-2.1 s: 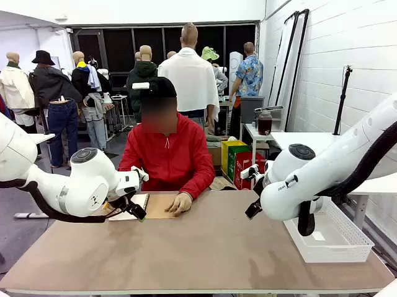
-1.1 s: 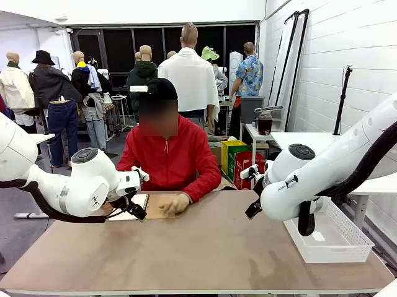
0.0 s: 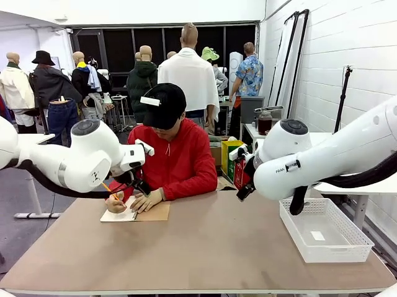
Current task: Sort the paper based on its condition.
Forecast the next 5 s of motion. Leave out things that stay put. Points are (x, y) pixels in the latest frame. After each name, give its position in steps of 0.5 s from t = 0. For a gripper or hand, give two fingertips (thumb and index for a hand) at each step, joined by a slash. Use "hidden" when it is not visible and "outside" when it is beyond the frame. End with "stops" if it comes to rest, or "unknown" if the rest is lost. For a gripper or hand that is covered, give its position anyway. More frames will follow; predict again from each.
left gripper: (147, 196)/(128, 184) (146, 188)/(127, 176) (146, 181)/(126, 169) stops
right gripper: (241, 200)/(257, 187) (234, 190)/(251, 177) (229, 182)/(246, 168) stops
hand on the left: (123, 203)/(123, 206) (125, 206)/(125, 210) (126, 208)/(126, 213) (127, 208)/(127, 213) (127, 208)/(127, 213) (126, 208)/(126, 213) (125, 208)/(124, 213) (125, 208)/(125, 213) (124, 207)/(123, 213) stops

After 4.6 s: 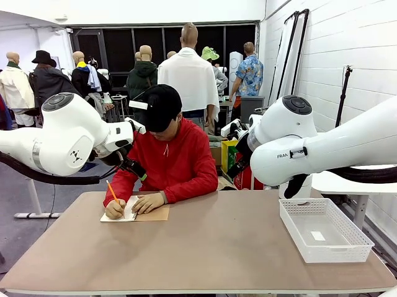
orange pencil: (115, 199) (114, 198) (112, 198) (111, 198) (110, 198) (109, 198) (110, 198) (108, 198) (105, 199) (103, 200) (102, 200)
hand on the left: (123, 207)/(122, 213) (122, 207)/(120, 213) (120, 207)/(118, 213) (118, 207)/(116, 213) (117, 207)/(115, 213) (116, 207)/(113, 213) (116, 207)/(112, 213) (114, 208)/(111, 213) (111, 208)/(109, 213) (109, 208)/(106, 213) (107, 209)/(104, 213)

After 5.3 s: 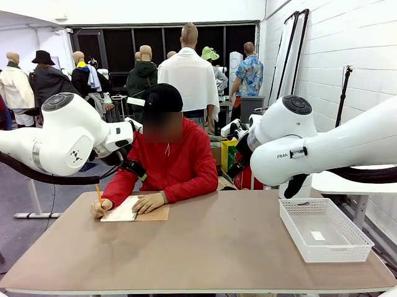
white sheet of notebook paper: (123, 209) (123, 209) (123, 209) (123, 209) (123, 209) (123, 209) (123, 208) (124, 205) (127, 202) (131, 196) (138, 187)
orange pencil: (101, 200) (118, 195) (136, 191) (155, 190) (182, 203) (188, 206) stops
hand on the left: (107, 209)/(103, 213) (121, 200)/(117, 204) (135, 191)/(132, 195) (141, 189)/(140, 193) (115, 212)/(126, 218) (110, 216)/(121, 221) (115, 210)/(122, 217) (126, 208)/(130, 215) (132, 204)/(136, 210) (141, 197)/(143, 202) (150, 185)/(153, 190)
hand on the right: (138, 196)/(132, 210) (143, 192)/(140, 202) (148, 188)/(147, 195) (157, 187)/(159, 191) (180, 202)/(186, 202) (184, 205)/(191, 204) (169, 206)/(174, 209) (146, 208)/(145, 215) (145, 209)/(142, 216) stops

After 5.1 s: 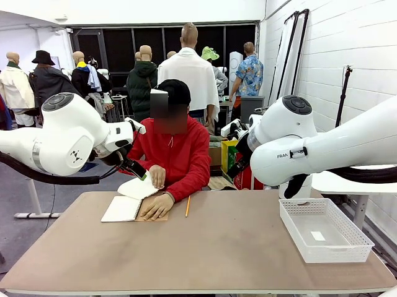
white sheet of notebook paper: (139, 186) (148, 172) (155, 175) (162, 178) (160, 173) (155, 166) (172, 167) (196, 170) (205, 175) (204, 179) (205, 181)
right gripper: (229, 180)/(246, 166) (229, 180)/(246, 166) (229, 180)/(246, 166) (229, 180)/(246, 166) (229, 180)/(246, 166) (229, 180)/(246, 166) (229, 180)/(246, 166) (229, 180)/(246, 166) (229, 175)/(247, 165) (228, 168)/(247, 169) (227, 166)/(245, 174)
hand on the left: (151, 182)/(154, 187) (154, 159)/(160, 164) (147, 159)/(152, 163) (139, 160)/(143, 161) (143, 165)/(148, 167) (151, 172)/(156, 175) (156, 175)/(160, 180) (157, 179)/(158, 186) stops
hand on the right: (145, 209)/(141, 216) (145, 209)/(141, 216) (156, 196)/(153, 201) (168, 184)/(166, 187) (172, 175)/(168, 182) (174, 168)/(167, 179) (183, 171)/(176, 178) (200, 171)/(195, 177) (206, 172)/(203, 180) (205, 175)/(204, 184) (205, 177)/(204, 186)

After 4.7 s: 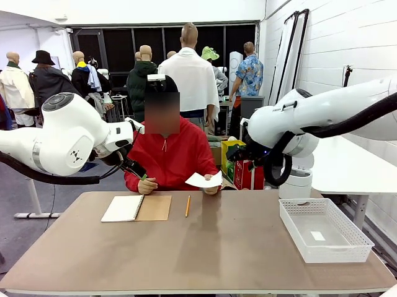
white sheet of notebook paper: (204, 180) (205, 181) (207, 182) (208, 183) (209, 183) (209, 183) (210, 183) (213, 184) (227, 183) (241, 183) (254, 183)
orange pencil: (188, 206) (188, 206) (188, 206) (188, 206) (188, 206) (188, 206) (188, 206) (188, 206) (188, 206) (183, 205) (158, 200)
right gripper: (228, 165)/(246, 171) (226, 167)/(244, 176) (224, 168)/(242, 181) (222, 170)/(238, 185) (219, 174)/(232, 189) (217, 177)/(226, 193) (218, 181)/(223, 190) (221, 183)/(223, 185) (233, 178)/(235, 180) (245, 174)/(247, 176) (258, 174)/(260, 175)
hand on the left: (155, 179)/(157, 185) (156, 179)/(157, 185) (156, 179)/(158, 186) (157, 180)/(158, 186) (157, 180)/(159, 186) (157, 180)/(159, 186) (158, 180)/(159, 186) (158, 180)/(159, 186) (158, 180)/(159, 186) (155, 181)/(157, 187) (142, 185)/(144, 191)
hand on the right: (205, 176)/(204, 185) (206, 178)/(204, 186) (206, 179)/(204, 188) (206, 180)/(204, 188) (207, 180)/(204, 188) (207, 181)/(205, 189) (207, 181)/(205, 189) (205, 182)/(204, 191) (195, 189)/(199, 197) (183, 195)/(191, 202) (167, 196)/(171, 204)

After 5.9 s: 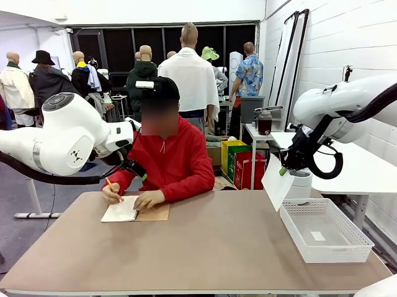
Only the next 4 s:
white sheet of notebook paper: (277, 182) (287, 192) (297, 202) (304, 210) (309, 217) (312, 223) (314, 227) (323, 230) (321, 235)
orange pencil: (114, 190) (115, 194) (117, 199) (118, 201) (118, 201) (117, 200) (117, 200) (115, 200) (114, 199)
right gripper: (280, 173)/(282, 174) (292, 184)/(294, 185) (304, 195)/(306, 196) (313, 204)/(315, 205) (317, 211)/(319, 212) (318, 218)/(320, 219) (316, 223)/(325, 223) (313, 222)/(337, 222) (312, 220)/(341, 222)
hand on the left: (118, 192)/(121, 199) (121, 198)/(123, 204) (125, 204)/(126, 210) (127, 207)/(127, 213) (127, 207)/(127, 213) (126, 207)/(125, 213) (125, 207)/(125, 213) (124, 207)/(122, 213) (122, 207)/(120, 213)

